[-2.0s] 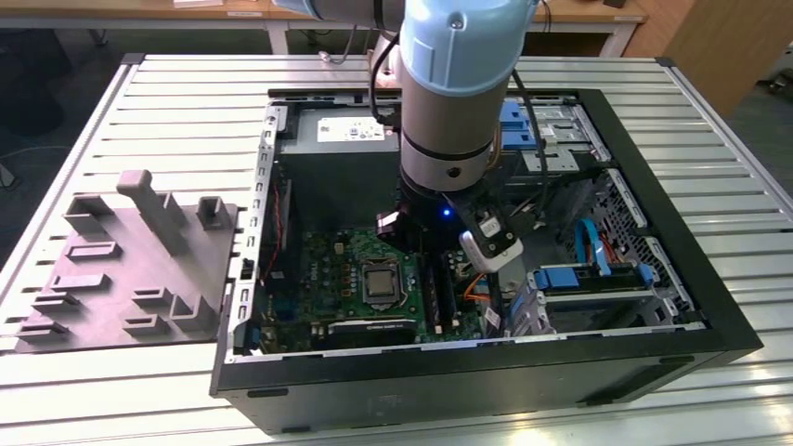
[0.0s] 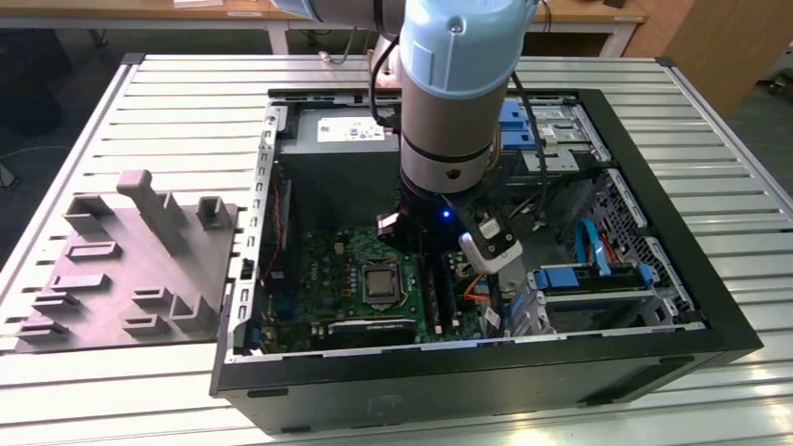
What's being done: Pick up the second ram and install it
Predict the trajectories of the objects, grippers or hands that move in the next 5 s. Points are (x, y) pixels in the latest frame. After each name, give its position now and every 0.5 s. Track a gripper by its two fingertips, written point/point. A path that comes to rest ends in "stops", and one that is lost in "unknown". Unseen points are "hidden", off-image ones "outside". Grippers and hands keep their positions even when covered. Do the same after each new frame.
gripper: (441, 280)/(438, 280) (441, 280)/(438, 280) (442, 280)/(436, 280) (444, 280)/(435, 280) (445, 276)/(436, 277) (446, 271)/(436, 271) (447, 265)/(437, 266) stops

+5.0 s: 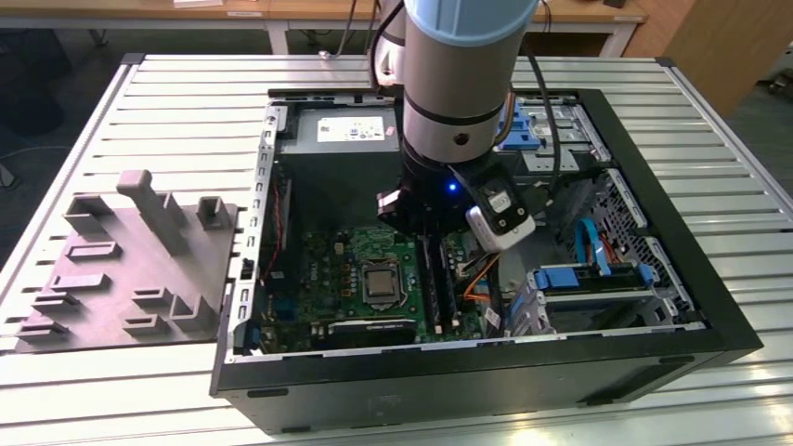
gripper: (442, 263)/(442, 263) (442, 262)/(442, 262) (442, 260)/(442, 260) (441, 256)/(441, 256) (441, 252)/(441, 252) (441, 252)/(441, 252) (441, 252)/(441, 252) (446, 251)/(446, 251) (446, 249)/(446, 249) stops

